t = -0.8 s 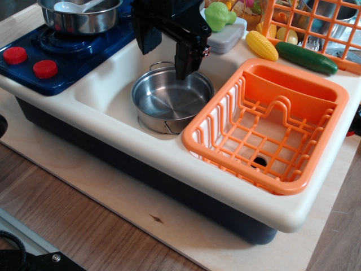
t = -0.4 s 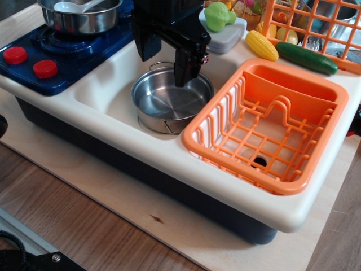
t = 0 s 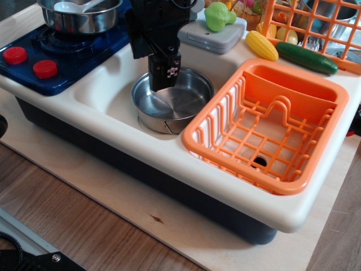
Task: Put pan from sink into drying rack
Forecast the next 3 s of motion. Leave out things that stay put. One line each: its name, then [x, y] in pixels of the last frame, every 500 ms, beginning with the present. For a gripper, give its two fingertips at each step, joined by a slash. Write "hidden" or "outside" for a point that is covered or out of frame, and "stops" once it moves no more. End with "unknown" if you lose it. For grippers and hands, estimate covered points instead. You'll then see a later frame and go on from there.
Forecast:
steel pan with two wire handles: [173, 99] [173, 99] [173, 99] [173, 99] [169, 82] [164, 61] [160, 40]
black robot gripper: [140, 58]/[160, 90] [149, 68]/[158, 100] [155, 81]/[155, 113] [156, 97]/[151, 130] [156, 89]/[151, 115] [156, 75]/[153, 93] [156, 61]/[154, 71]

